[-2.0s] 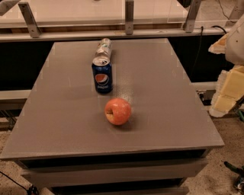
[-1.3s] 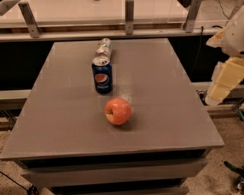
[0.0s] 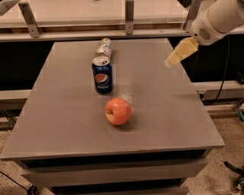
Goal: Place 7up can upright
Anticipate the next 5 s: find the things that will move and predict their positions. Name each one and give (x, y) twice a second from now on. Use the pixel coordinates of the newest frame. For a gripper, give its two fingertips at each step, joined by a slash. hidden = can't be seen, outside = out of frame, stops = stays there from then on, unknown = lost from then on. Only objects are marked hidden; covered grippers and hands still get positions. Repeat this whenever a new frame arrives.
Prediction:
robot gripper with yellow fingers: (168, 64)/(196, 24) (159, 62)/(188, 24) (151, 61)/(180, 25) (142, 58)/(173, 25) (132, 53)/(166, 25) (125, 50)/(162, 25) (123, 48)/(161, 26) (123, 47)/(163, 30) (122, 45)/(168, 36) (124, 43)/(171, 37) (125, 42)/(171, 38)

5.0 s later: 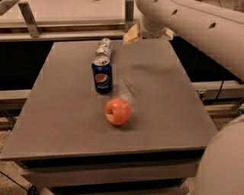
robot gripper with yellow fingers: (125, 42)/(171, 38) (122, 39)/(169, 40) (122, 37)/(169, 41) (118, 38)/(164, 45) (111, 40)/(156, 50) (103, 41)/(148, 52) (97, 42)/(140, 51) (93, 42)/(135, 50) (91, 42)/(132, 50) (88, 42)/(129, 49) (87, 42)/(128, 48)

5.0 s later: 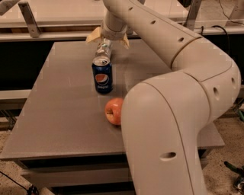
silver and green 7up can: (104, 51) (104, 51) (104, 51) (104, 51) (104, 51) (104, 51) (104, 51) (104, 50) (106, 50) (111, 45) (122, 35)
robot gripper with yellow fingers: (87, 42)/(128, 48) (87, 42)/(128, 47) (87, 42)/(128, 46) (87, 44)/(127, 46) (87, 45)/(127, 46) (86, 46)/(126, 46) (85, 46)/(126, 46) (91, 48)/(121, 47) (96, 50)/(115, 49) (100, 46)/(119, 43) (111, 36)/(130, 34)

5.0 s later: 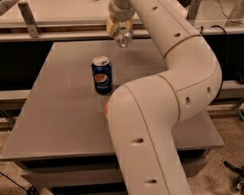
silver and green 7up can: (122, 35) (134, 25) (138, 22) (138, 20) (138, 19) (136, 25) (134, 33) (135, 35) (143, 33) (150, 30) (153, 31)
robot gripper with yellow fingers: (111, 36)/(130, 34) (122, 26)/(141, 22) (126, 22)/(145, 19) (126, 21)/(145, 17) (126, 19)/(144, 16) (122, 24)/(140, 19) (120, 30)/(137, 24) (122, 31)/(137, 24) (132, 26)/(144, 20) (140, 22)/(151, 18) (143, 23)/(154, 18)

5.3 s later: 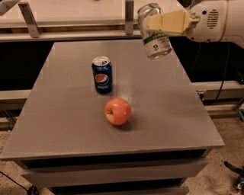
silver and green 7up can: (154, 31) (155, 36) (156, 41) (157, 45) (159, 49) (161, 54) (165, 61) (168, 69) (169, 76) (169, 81) (169, 84)
robot gripper with yellow fingers: (145, 24)/(156, 18) (148, 32)/(157, 23) (152, 40)/(159, 29) (154, 46)/(161, 32) (155, 52)/(162, 36) (158, 58)/(165, 40) (162, 66)/(169, 48) (165, 75)/(171, 57) (166, 81)/(172, 64) (167, 87)/(173, 69) (167, 90)/(172, 72)

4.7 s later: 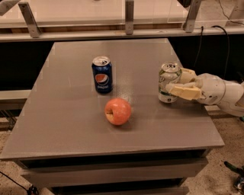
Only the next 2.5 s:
silver and green 7up can: (169, 83) (169, 85) (173, 89) (176, 91) (173, 90) (174, 90)
robot gripper with yellow fingers: (167, 88)/(173, 70) (167, 91)/(173, 73) (172, 101)/(170, 71) (179, 110)/(170, 67) (184, 109)/(177, 63) (189, 104)/(179, 58)

